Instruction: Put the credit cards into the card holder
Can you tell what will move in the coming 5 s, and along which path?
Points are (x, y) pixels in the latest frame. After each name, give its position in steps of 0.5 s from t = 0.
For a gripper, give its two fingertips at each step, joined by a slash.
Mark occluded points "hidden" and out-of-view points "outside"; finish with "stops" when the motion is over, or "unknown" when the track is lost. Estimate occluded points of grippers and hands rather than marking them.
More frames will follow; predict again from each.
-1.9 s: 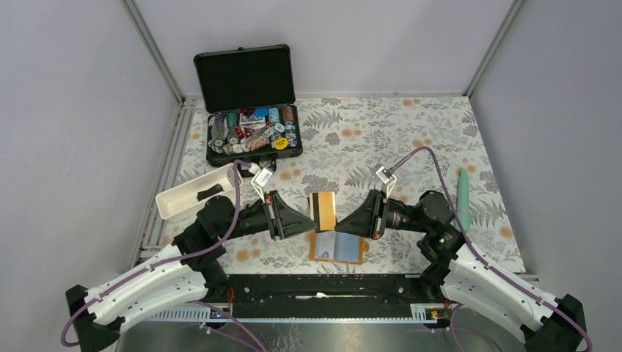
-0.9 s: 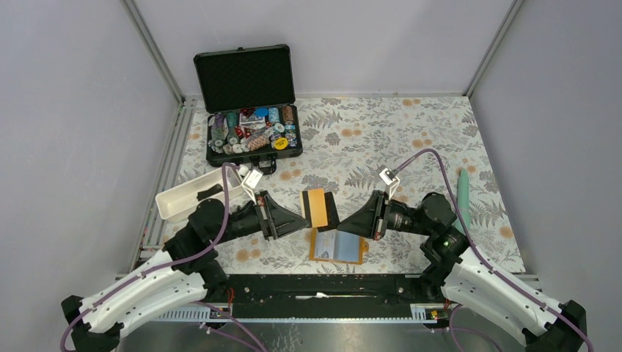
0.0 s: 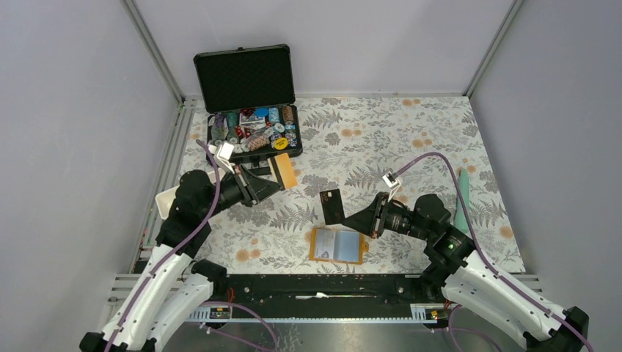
orange card with black stripe: (283, 171) (264, 175) (219, 156) (192, 157) (191, 158) (191, 158) (198, 158) (217, 163) (288, 199) (319, 223) (332, 234)
black credit card: (331, 206) (332, 204) (297, 195) (248, 178) (233, 177) stops
robot's left gripper: (281, 184)/(281, 184) (262, 187)/(262, 186) (221, 167)/(222, 167) (198, 168)/(199, 168) (196, 170)/(197, 170) (197, 169)/(198, 168) (203, 169)/(204, 168) (218, 171)/(219, 171) (287, 210)/(287, 210) (324, 239)/(325, 240) (330, 246)/(330, 246)
robot's right gripper: (342, 220)/(342, 220) (342, 218)/(342, 218) (307, 206)/(307, 206) (258, 189)/(258, 189) (241, 188)/(241, 188) (237, 182)/(237, 182) (232, 185)/(240, 180) (254, 189)/(266, 181) (324, 209)/(342, 201) (354, 241)/(372, 239) (362, 247)/(371, 247)

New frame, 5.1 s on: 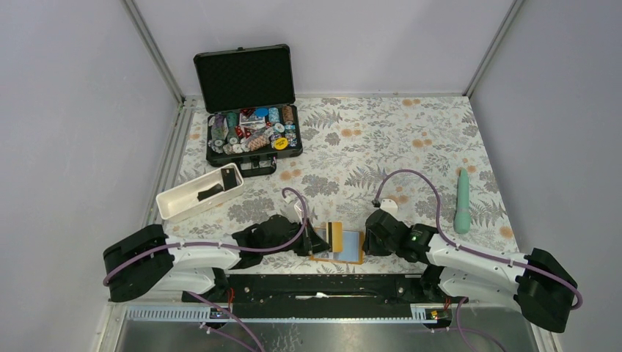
orange card with black stripe: (334, 236) (331, 242) (328, 244) stops

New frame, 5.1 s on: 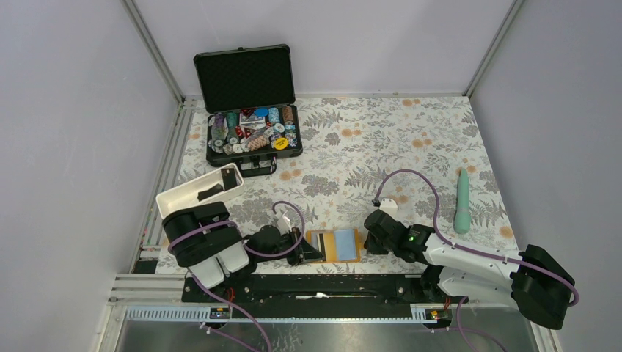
orange card with black stripe: (327, 247) (330, 246) (333, 245) (336, 243) (338, 242) (337, 242) (333, 244) (333, 242) (338, 231) (337, 233) (336, 237)
robot's left gripper: (324, 256)/(324, 255) (326, 256)/(326, 255) (329, 254)/(329, 254) (332, 252)/(333, 252) (336, 249)/(336, 249) (333, 252)/(333, 251) (330, 253)/(330, 252) (330, 251)/(330, 251) (334, 240)/(334, 240) stops
robot's right gripper: (366, 245)/(366, 245) (366, 245)/(366, 245) (366, 245)/(366, 245) (364, 244)/(364, 244) (362, 242)/(362, 242) (367, 245)/(373, 245) (360, 239)/(371, 241) (358, 246)/(368, 248) (343, 229)/(354, 229) (338, 234)/(341, 233) (337, 238)/(337, 238)

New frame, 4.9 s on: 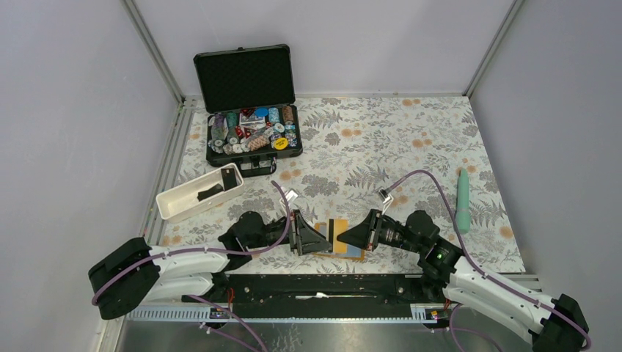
orange card with black stripe: (336, 236) (333, 239) (327, 209) (329, 222) (327, 234) (325, 238) (326, 236) (326, 237) (328, 238) (330, 239) (332, 240)
robot's left gripper: (330, 241)/(332, 245) (332, 241)/(332, 241) (323, 211)/(324, 211) (322, 222)/(323, 222) (327, 234)/(327, 234) (325, 233)/(326, 233) (324, 237)/(325, 237) (324, 239)/(325, 239) (325, 240)/(326, 240) (328, 240)/(328, 240) (331, 242)/(331, 242)
robot's right gripper: (337, 237)/(337, 237) (336, 241)/(337, 239) (355, 245)/(364, 247) (359, 249)/(367, 252) (356, 243)/(361, 245) stops

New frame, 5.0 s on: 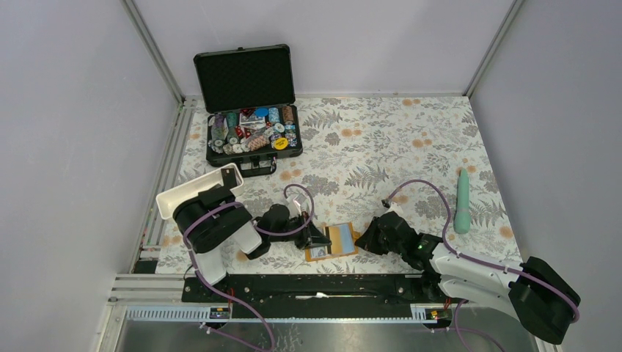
orange card with black stripe: (332, 240) (331, 241) (329, 243) (329, 247) (329, 250) (325, 251) (318, 251) (317, 251) (319, 251) (323, 251) (326, 249)
orange card holder with blue sleeves: (330, 241) (329, 242) (326, 242) (326, 247) (325, 249) (320, 250) (313, 250) (311, 250) (311, 250) stops
robot's left gripper: (331, 242)/(332, 242) (330, 243)/(334, 240) (326, 242)/(335, 239) (325, 246)/(346, 243) (329, 251)/(349, 250) (320, 248)/(345, 248) (309, 246)/(338, 248) (302, 246)/(331, 248) (309, 249)/(334, 250) (316, 249)/(339, 250) (301, 243)/(327, 241)
robot's right gripper: (356, 243)/(357, 243) (358, 242)/(361, 243) (360, 242)/(365, 243) (361, 241)/(364, 242) (359, 240)/(367, 241) (353, 251)/(365, 253) (348, 248)/(360, 250) (348, 248)/(359, 250) (347, 249)/(358, 251) stops

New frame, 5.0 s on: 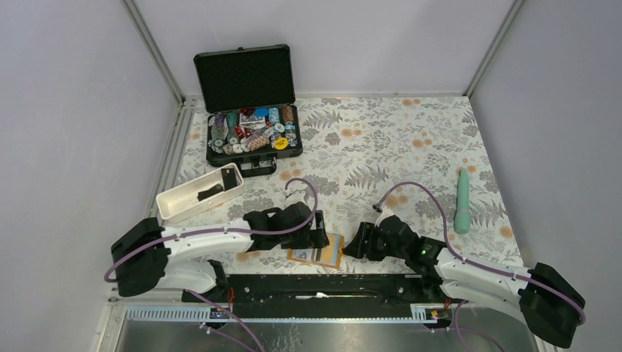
orange card with black stripe: (326, 249) (326, 249) (330, 247) (337, 243) (346, 242) (353, 243) (357, 240) hidden hidden hidden hidden
orange card holder with blue sleeves: (316, 248) (317, 248) (321, 246) (327, 242) (340, 242) (349, 243) (353, 237) (354, 231) stops
robot's left gripper: (302, 243)/(328, 242) (282, 248)/(307, 243) (295, 247)/(313, 242) (303, 240)/(317, 236) (323, 238)/(336, 236) (334, 235)/(347, 234) (345, 233)/(355, 233) (342, 219)/(353, 221) (327, 214)/(341, 214) (313, 205)/(324, 206) (324, 218)/(336, 218)
robot's right gripper: (343, 251)/(355, 252) (339, 251)/(350, 252) (337, 250)/(347, 250) (338, 244)/(349, 245) (343, 242)/(349, 243) (349, 246)/(350, 246) (346, 238)/(347, 238) (348, 235)/(349, 235) stops

